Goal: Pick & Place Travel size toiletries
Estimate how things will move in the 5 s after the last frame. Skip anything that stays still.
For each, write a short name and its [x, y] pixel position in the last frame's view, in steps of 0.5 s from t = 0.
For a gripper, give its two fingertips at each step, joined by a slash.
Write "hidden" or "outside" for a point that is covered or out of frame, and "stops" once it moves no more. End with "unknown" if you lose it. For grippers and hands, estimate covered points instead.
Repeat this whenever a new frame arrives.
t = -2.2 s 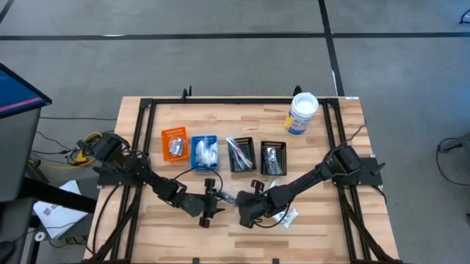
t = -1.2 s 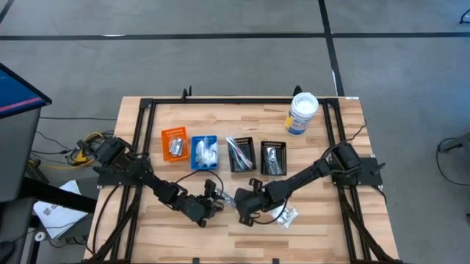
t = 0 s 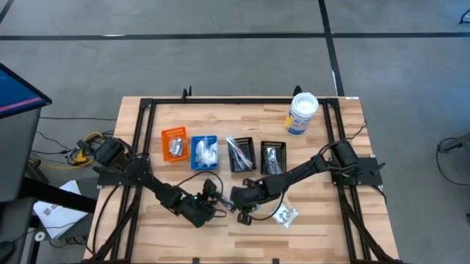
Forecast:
dark plastic-wrapped packet: [226, 202] [226, 202] [226, 202] [226, 202] [226, 202] [227, 203] [224, 201] [208, 186] [199, 178] [201, 179] [202, 180]
robot's left gripper: [220, 195]/[217, 202] [221, 191]/[217, 197] [225, 194]/[221, 200] [226, 195]/[223, 200] [227, 197]/[225, 200] [226, 201]/[226, 201] [222, 201]/[222, 201] [209, 189]/[209, 189] [197, 178]/[197, 178] [200, 170]/[200, 170] [203, 179]/[203, 179]
robot's right gripper: [239, 210]/[239, 210] [238, 211]/[238, 211] [237, 212]/[237, 212] [236, 212]/[236, 212] [235, 212]/[235, 212] [235, 206]/[235, 206] [240, 191]/[240, 190] [233, 199]/[235, 189] [225, 197]/[226, 187] [224, 188]/[225, 179] [212, 187]/[212, 177]

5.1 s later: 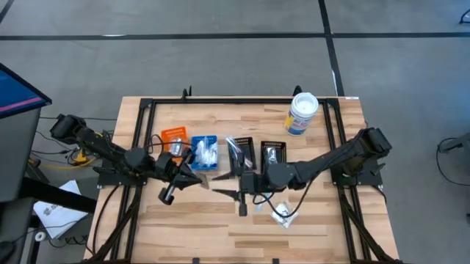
dark plastic-wrapped packet: [203, 180] [205, 177] [207, 174] [207, 172] [207, 172] [207, 172] [217, 170] [242, 167] [267, 163] hidden hidden
robot's left gripper: [203, 180]/[203, 180] [203, 180]/[203, 180] [206, 174]/[206, 174] [206, 173]/[206, 173] [206, 173]/[206, 173] [206, 173]/[206, 174] [208, 167]/[204, 181] [198, 162]/[193, 180] [197, 163]/[191, 180] [195, 168]/[188, 185] [195, 168]/[187, 186]
robot's right gripper: [212, 188]/[212, 179] [211, 183]/[211, 172] [209, 182]/[210, 166] [209, 175]/[210, 168] [209, 174]/[209, 169] [209, 172]/[209, 172] [210, 174]/[210, 174] [252, 147]/[252, 147] [272, 153]/[272, 153] [272, 153]/[272, 153] [272, 158]/[272, 158]

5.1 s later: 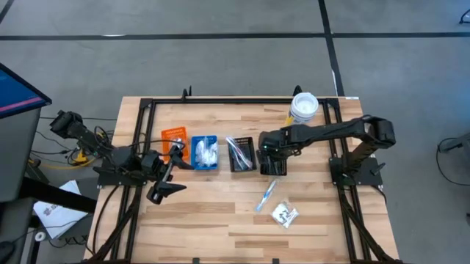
wrapped blue toothbrush: [267, 195] [267, 195] [267, 195] [267, 195] [267, 195] [267, 195] [267, 195] [267, 195] [261, 195] [253, 195] [244, 196]
robot's left gripper: [195, 169]/[187, 186] [195, 169]/[187, 186] [195, 169]/[189, 187] [199, 175]/[195, 191] [196, 178]/[193, 194] stops
robot's right gripper: [271, 159]/[272, 158] [266, 159]/[271, 157] [261, 165]/[267, 158] [275, 207]/[276, 196] [279, 206]/[274, 196] [270, 194]/[267, 184] [269, 196]/[266, 186] [268, 196]/[264, 188] [271, 196]/[268, 190] [270, 195]/[269, 193] [257, 194]/[256, 194]

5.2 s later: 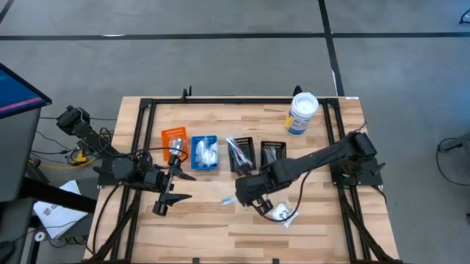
wrapped blue toothbrush: [241, 196] [232, 191] [224, 185] [220, 183] [219, 185] [218, 182] [217, 179] [217, 177] [213, 173] [207, 166] [198, 164]
robot's left gripper: [196, 181]/[192, 196] [183, 186]/[177, 202] [182, 195]/[172, 207] [206, 187]/[202, 195] [208, 186]/[201, 198] [213, 179]/[207, 189] [220, 183]/[215, 190] [221, 182]/[218, 186] [219, 187]/[218, 187] [219, 175]/[219, 175] [204, 170]/[204, 171]
robot's right gripper: [245, 194]/[245, 194] [230, 189]/[230, 189] [226, 178]/[226, 178] [222, 180]/[222, 180] [222, 182]/[222, 182] [219, 179]/[219, 179] [218, 173]/[218, 173] [218, 174]/[218, 174] [220, 180]/[217, 179] [229, 188]/[229, 183] [218, 170]/[220, 166]

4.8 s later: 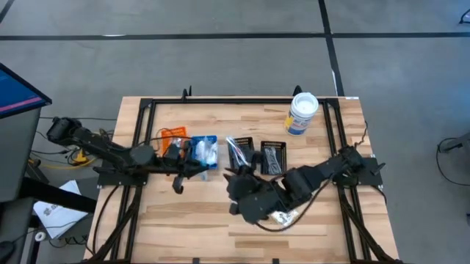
wrapped blue toothbrush: [203, 161] [193, 167] [195, 164] [201, 161] [198, 158] [196, 155] [201, 152] [206, 150] [209, 151] [222, 142] [232, 150]
robot's left gripper: [210, 167]/[210, 167] [200, 173]/[200, 173] [202, 170]/[202, 171] [207, 170]/[207, 170] [200, 171]/[200, 171] [204, 160]/[204, 161] [207, 159]/[207, 160] [212, 153]/[212, 154] [211, 161]/[211, 166] [203, 158]/[195, 176] [201, 159]/[194, 177]
robot's right gripper: [225, 172]/[227, 168] [207, 197]/[207, 197] [222, 157]/[222, 156] [205, 174]/[203, 166] [206, 171]/[202, 161] [203, 164]/[202, 154] [202, 158]/[202, 148] [202, 154]/[203, 146] [202, 151]/[203, 151] [223, 140]/[223, 140] [227, 148]/[227, 148]

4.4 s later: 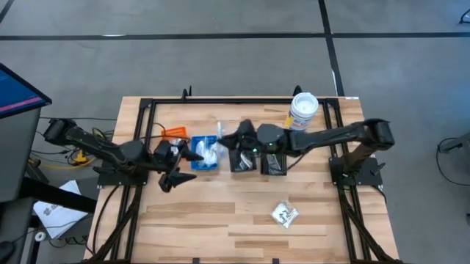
wrapped blue toothbrush: [220, 141] [230, 148] [238, 151] stops
white square packet: [285, 214] [285, 214] [285, 214] [285, 214] [285, 214] hidden [285, 214] [285, 214] [285, 214] [282, 213] [269, 209]
robot's left gripper: [205, 159]/[198, 176] [201, 159]/[194, 177] [202, 159]/[194, 177] [202, 159]/[194, 178] [202, 162]/[194, 180] [204, 167]/[196, 185] [207, 169]/[199, 187] stops
robot's right gripper: [215, 143]/[216, 142] [226, 147]/[227, 147] [233, 151]/[233, 151] [232, 153]/[234, 150] [221, 160]/[225, 153] [270, 207]/[273, 201] [296, 207]/[299, 202] [300, 210]/[302, 208] [289, 211]/[295, 203] [290, 213]/[298, 203] [289, 212]/[292, 207]

